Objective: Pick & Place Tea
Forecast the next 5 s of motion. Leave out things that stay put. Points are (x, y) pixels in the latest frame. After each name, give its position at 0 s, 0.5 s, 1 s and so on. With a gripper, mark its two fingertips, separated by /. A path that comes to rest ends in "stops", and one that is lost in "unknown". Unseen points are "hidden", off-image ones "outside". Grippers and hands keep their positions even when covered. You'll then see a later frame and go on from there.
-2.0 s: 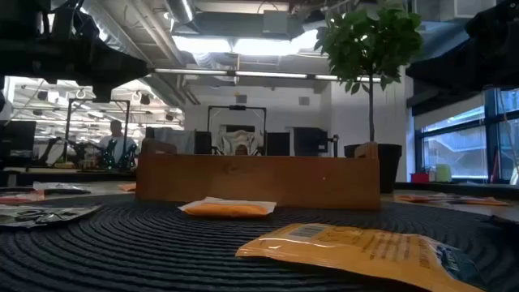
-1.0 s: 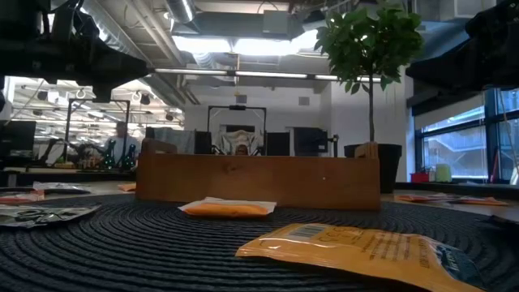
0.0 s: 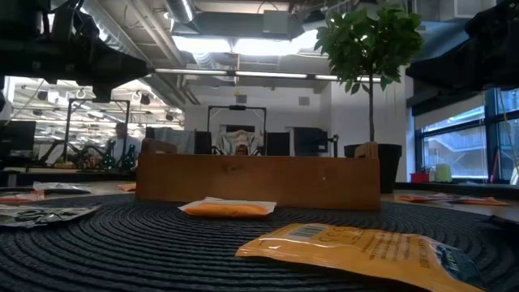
robot's left gripper: (149, 74)/(147, 68) (149, 74)/(147, 68) (149, 74)/(147, 68) (149, 73)/(148, 68) (148, 48)/(147, 40) (149, 48)/(147, 40) (153, 59)/(152, 51) (154, 62)/(153, 54) (154, 63)/(153, 55) (155, 66)/(154, 58) (155, 67)/(154, 59)
robot's right gripper: (411, 70)/(407, 74) (411, 67)/(407, 75) (414, 38)/(409, 50) (415, 28)/(410, 42) (417, 21)/(407, 49) (392, 40)/(395, 60) (419, 122)/(433, 130) (425, 148)/(441, 153) (428, 149)/(455, 155) (438, 164)/(464, 166) (438, 190)/(463, 193)

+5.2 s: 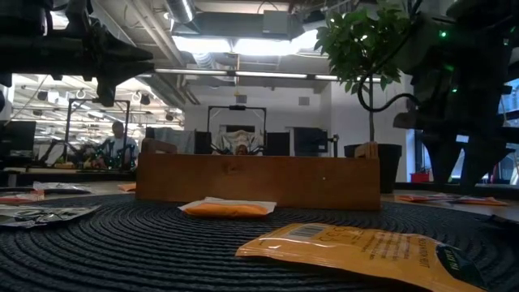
orange peach tea packet: (427, 198) (427, 198) (428, 197) (429, 196) (431, 196) (433, 197) (422, 195) (410, 192) (398, 188) (386, 183) (374, 176)
robot's left gripper: (155, 68)/(155, 60) (155, 68)/(155, 60) (155, 68)/(155, 60) (155, 69)/(155, 61) (155, 70)/(155, 62) (155, 72)/(155, 64) (156, 64)/(155, 56) (198, 73)/(198, 64) (266, 110)/(269, 101) (314, 119)/(316, 111) (323, 134)/(325, 126)
robot's right gripper: (438, 191)/(462, 194) (438, 204)/(462, 205) (445, 206)/(458, 206) (452, 206)/(459, 206) (457, 206)/(458, 206) (450, 193)/(450, 193) (442, 191)/(442, 191) (420, 185)/(420, 185) (398, 177)/(398, 177) (387, 171)/(387, 171) (370, 161)/(370, 161)

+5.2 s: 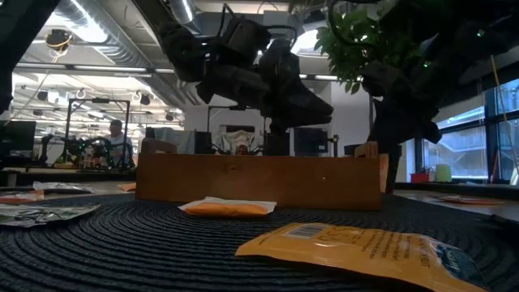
orange peach tea packet: (369, 173) hidden hidden hidden hidden hidden hidden hidden (318, 147) (321, 90) (320, 136)
robot's left gripper: (330, 121)/(332, 114) (330, 152)/(331, 146) (329, 150)/(329, 143) (325, 154)/(325, 154) (323, 158)/(324, 157) (323, 157)/(323, 157) (323, 157)/(323, 156) (323, 154)/(323, 154) (301, 60)/(301, 60) (267, 20)/(267, 20) (269, 16)/(269, 15)
robot's right gripper: (365, 158)/(365, 158) (348, 145)/(348, 145) (354, 150)/(356, 151) (350, 152)/(367, 167) (349, 174)/(368, 187) (344, 192)/(363, 207) (348, 193)/(364, 212) (358, 204)/(359, 205) (336, 130)/(336, 131) (337, 79)/(337, 79) (334, 128)/(334, 128)

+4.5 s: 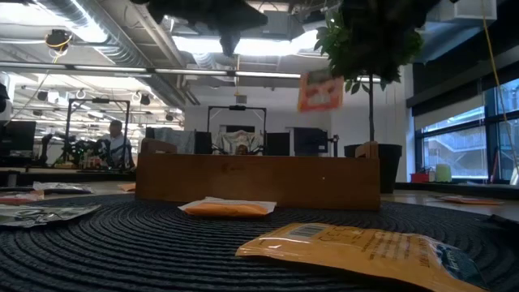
orange peach tea packet: (321, 90) (320, 136) (320, 165) stops
orange peach tea packet: (472, 200) (472, 200) (472, 200) (472, 200) (472, 200) (472, 200) (472, 200) (460, 200) (441, 202) (398, 199) (395, 199)
robot's left gripper: (267, 20)/(267, 20) (269, 16)/(269, 15) (269, 16)/(269, 15) (269, 16)/(269, 16) (272, 24)/(272, 24) (289, 39)/(289, 38) (290, 38)/(290, 37) (290, 38)/(290, 37) (290, 39)/(290, 38) (298, 87)/(298, 87) (328, 99)/(328, 99)
robot's right gripper: (337, 79)/(337, 79) (334, 128)/(334, 128) (336, 151)/(336, 152) (351, 117)/(355, 123) (429, 113)/(438, 115) (425, 142)/(447, 140) (447, 187)/(465, 186) (450, 209)/(464, 209) (436, 212)/(447, 215) (392, 203)/(400, 204) (366, 121)/(372, 128)

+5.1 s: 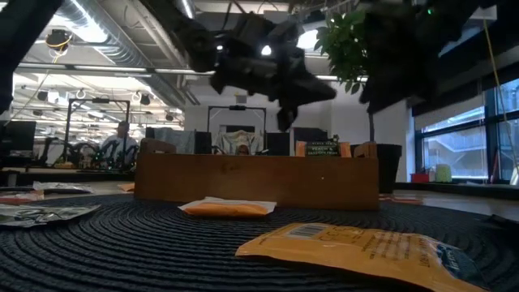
orange peach tea packet: (394, 200) (394, 200) (394, 200) (392, 197) (390, 195) (390, 195) (389, 195) (388, 196) (386, 196) (383, 196) (378, 196)
robot's left gripper: (339, 94)/(339, 94) (379, 132)/(379, 131) (365, 193)/(365, 193) (354, 208)/(354, 208) (354, 208)/(354, 208) (355, 208)/(355, 208) (356, 207)/(356, 207) (360, 203)/(360, 202) stops
robot's right gripper: (362, 104)/(369, 114) (404, 108)/(413, 118) (403, 121)/(414, 131) (400, 123)/(413, 134) (402, 126)/(425, 143) (402, 165)/(437, 189) (396, 183)/(424, 205) (386, 178)/(406, 196) (394, 190)/(412, 204) (390, 202)/(405, 214) (397, 209)/(398, 210)

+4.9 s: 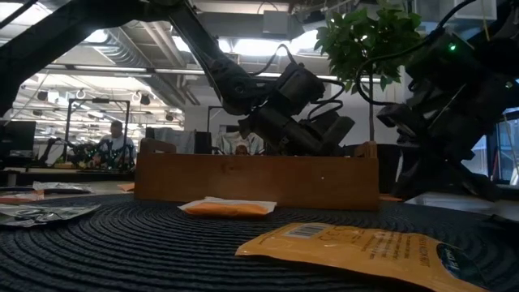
orange peach tea packet: (379, 196) (372, 194) (365, 185) (360, 179) hidden hidden hidden hidden (329, 155) (317, 126) (325, 119)
robot's left gripper: (361, 200)/(361, 200) (358, 164)/(359, 164) (346, 129)/(346, 127) (332, 149)/(334, 136) (335, 156)/(339, 146) (331, 162)/(335, 152) (340, 161)/(342, 151) (341, 157)/(341, 156) (336, 137)/(336, 137) (319, 107)/(319, 107) (334, 104)/(334, 104)
robot's right gripper: (397, 209)/(399, 211) (391, 201)/(391, 201) (366, 175)/(366, 175) (364, 172)/(364, 172) (360, 168)/(360, 168) (359, 167)/(359, 167) (358, 166)/(358, 166) (357, 165)/(358, 166) (354, 111)/(355, 115) (379, 119)/(381, 123) (382, 129)/(385, 132)

